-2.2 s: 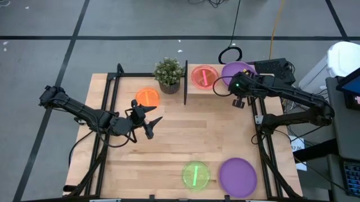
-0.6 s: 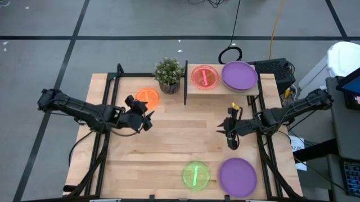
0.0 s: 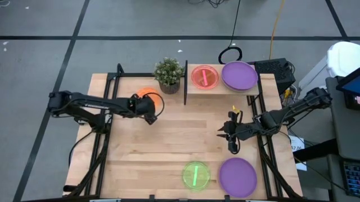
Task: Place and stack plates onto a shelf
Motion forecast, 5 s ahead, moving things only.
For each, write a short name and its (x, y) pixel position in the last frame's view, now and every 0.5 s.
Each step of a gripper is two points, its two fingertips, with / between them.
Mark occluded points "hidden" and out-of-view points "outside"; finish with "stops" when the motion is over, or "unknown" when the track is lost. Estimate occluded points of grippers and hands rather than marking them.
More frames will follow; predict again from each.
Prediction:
translucent orange plate: (147, 98) (147, 98) (147, 98) (147, 98) (147, 98) (147, 99) (151, 99) (159, 101) (169, 98) (177, 85) (193, 77)
robot's left gripper: (147, 104)/(152, 111) (146, 105)/(151, 112) (147, 106)/(152, 114) (149, 108)/(151, 111) (150, 109)/(150, 109) (150, 109)/(150, 109) (151, 109)/(151, 109) (158, 113)/(158, 113) (166, 112)/(166, 112) (173, 98)/(173, 98) (186, 92)/(186, 92)

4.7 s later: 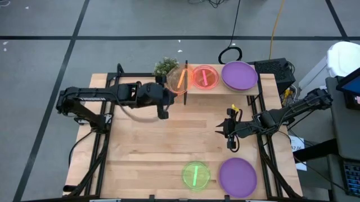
translucent orange plate: (181, 80) (201, 76) (210, 72) (209, 74) (207, 74) (205, 75) stops
robot's left gripper: (176, 94)/(176, 94) (194, 92)/(194, 92) (202, 86)/(202, 86) (203, 88)/(203, 88) (201, 85)/(201, 85) (202, 85)/(202, 87) (202, 84)/(202, 87) (193, 97)/(193, 100) (182, 130)/(181, 134) (174, 144)/(174, 148) (173, 148)/(172, 152)
robot's right gripper: (215, 131)/(215, 127) (215, 131)/(215, 127) (216, 131)/(216, 127) (216, 131)/(216, 127) (216, 131)/(216, 127) (216, 132)/(217, 128) (217, 132)/(217, 128) (216, 132)/(217, 128) (219, 150)/(219, 147) (226, 175)/(226, 171) (240, 191)/(239, 187)

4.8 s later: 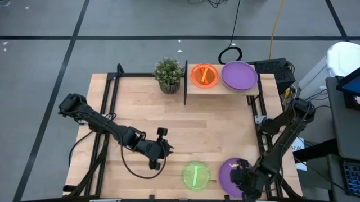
purple plate: (237, 177) (237, 177) (237, 177) (237, 177) (241, 175) (244, 172) (245, 163) (244, 157) (244, 157) (243, 154) (241, 152)
robot's right gripper: (236, 187)/(236, 183) (242, 197)/(241, 193) outside/(242, 198) (243, 201)/(242, 197) (242, 200)/(242, 198) (243, 194)/(243, 194) (246, 182)/(246, 182) (249, 175)/(249, 175) (246, 178)/(246, 172) (245, 174)/(245, 170) (244, 169)/(244, 169)

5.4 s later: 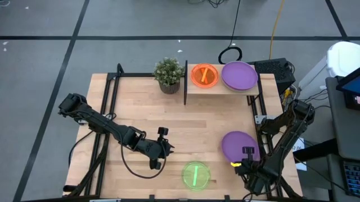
purple plate: (240, 149) (232, 139) (225, 128) (223, 108) (222, 91) (224, 82) (228, 79) (229, 80) (229, 80) (234, 78) (239, 75)
robot's right gripper: (242, 165)/(242, 165) (235, 155)/(235, 155) (229, 145)/(229, 145) (227, 124)/(227, 124) (225, 107)/(225, 107) (226, 99)/(226, 99) (229, 97)/(229, 97) (229, 98)/(229, 98) (229, 99)/(229, 99) (232, 94)/(232, 94) (237, 92)/(237, 92)

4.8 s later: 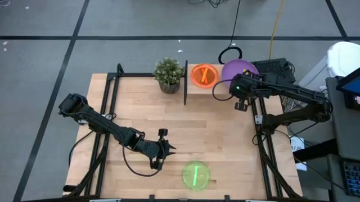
robot's left gripper: (175, 149)/(175, 153) (175, 149)/(175, 153) (176, 149)/(175, 153) (176, 149)/(175, 153) (176, 149)/(175, 153) (176, 150)/(175, 153) (175, 156)/(174, 159) (177, 167)/(175, 171) (182, 173)/(180, 176) stops
robot's right gripper: (237, 92)/(237, 92) (237, 92)/(237, 92) (235, 89)/(235, 88) (236, 86)/(236, 86) (235, 87)/(236, 83) (229, 95)/(231, 90) (220, 116)/(221, 111) (213, 138)/(212, 134) (213, 145)/(213, 141) stops

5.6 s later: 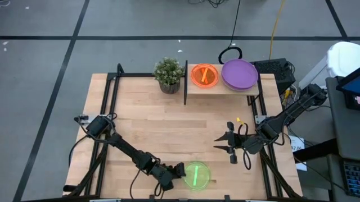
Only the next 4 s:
translucent green plate: (196, 176) (197, 175) (197, 171) (196, 167) (196, 160) (200, 149) (204, 136) (206, 113) (205, 87)
robot's left gripper: (185, 175)/(180, 177) (183, 176)/(181, 177) (182, 175)/(182, 175) (182, 173)/(182, 173) (182, 167)/(182, 167) (186, 156)/(186, 156) (190, 144)/(190, 144) (193, 124)/(193, 124) (196, 101)/(196, 101)

